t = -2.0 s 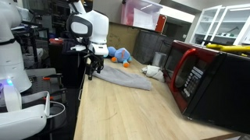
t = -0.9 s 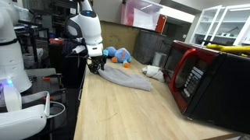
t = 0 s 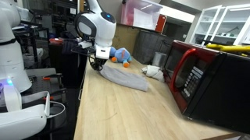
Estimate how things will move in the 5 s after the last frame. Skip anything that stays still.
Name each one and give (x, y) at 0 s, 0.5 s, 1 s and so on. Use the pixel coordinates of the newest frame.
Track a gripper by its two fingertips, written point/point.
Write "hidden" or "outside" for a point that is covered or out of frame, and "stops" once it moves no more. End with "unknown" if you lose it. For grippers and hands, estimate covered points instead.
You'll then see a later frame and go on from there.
grey cloth: (123, 78) (124, 79) (126, 79) (130, 80) (133, 81) (135, 81) (137, 83) (140, 85) stops
gripper: (98, 71)/(98, 70) (107, 68)/(108, 68) (115, 69)/(116, 69) (126, 72)/(127, 72) (134, 74)/(135, 73) (142, 75)/(143, 75) (147, 80)/(148, 80) (150, 86)/(156, 85) (150, 84)/(164, 82) (148, 66)/(161, 60) (130, 69)/(138, 63)

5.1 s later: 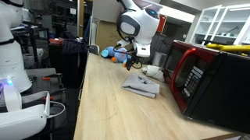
grey cloth: (141, 85) (141, 85) (141, 86) (141, 86) (133, 84) (120, 80) (115, 78) stops
gripper: (129, 70)/(136, 64) (133, 74)/(134, 70) (134, 76)/(134, 76) (133, 80)/(133, 79) (121, 78)/(121, 78) (101, 76)/(101, 75) (99, 72)/(98, 69) (109, 67)/(106, 60) (108, 75)/(107, 67) (106, 74)/(108, 66) (110, 75)/(113, 67)

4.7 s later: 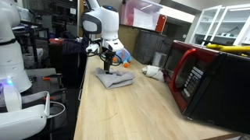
gripper: (108, 73)/(110, 66) (111, 75)/(114, 69) (115, 72)/(116, 71) (116, 67)/(116, 66) (115, 64)/(115, 62) (117, 67)/(120, 61) (119, 78)/(121, 73) (119, 82)/(119, 81) (119, 85)/(119, 83) (120, 80)/(121, 73) (119, 71)/(116, 64)

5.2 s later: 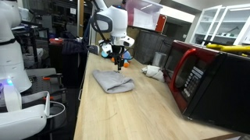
grey cloth: (113, 82) (113, 82) (113, 82) (113, 82) (114, 81) (115, 77) (116, 77) stops
gripper: (120, 70)/(116, 65) (120, 74)/(119, 73) (117, 78)/(117, 78) (116, 78)/(116, 78) (116, 78)/(116, 78) (121, 76)/(120, 76) (124, 75)/(124, 75) (125, 77)/(124, 72) (122, 70)/(121, 64) (107, 68)/(112, 61) (98, 69)/(107, 63)

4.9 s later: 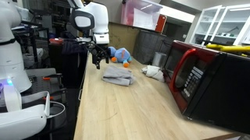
grey cloth: (118, 76) (118, 76) (118, 76) (118, 76) (118, 77) (118, 76) (119, 76) (118, 76) (115, 76) (112, 77) (113, 78)
gripper: (99, 69)/(107, 63) (97, 68)/(106, 63) (101, 72)/(110, 67) (104, 72)/(113, 67) (107, 70)/(111, 67) (111, 68)/(111, 68) (118, 67)/(119, 67) (124, 63)/(124, 63) (115, 62)/(116, 62) (108, 66)/(109, 65) (114, 73)/(114, 73)

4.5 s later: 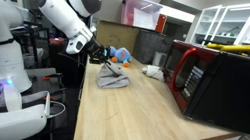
grey cloth: (112, 77) (113, 78) (114, 80) (115, 81) stops
gripper: (108, 66)/(109, 66) (115, 74)/(115, 73) (126, 83)/(126, 83) (123, 87)/(129, 84) (125, 82)/(138, 74) (131, 73)/(144, 65) (118, 73)/(129, 66) (118, 71)/(125, 63) (118, 65)/(121, 58) (118, 68)/(118, 65) (113, 74)/(113, 74)

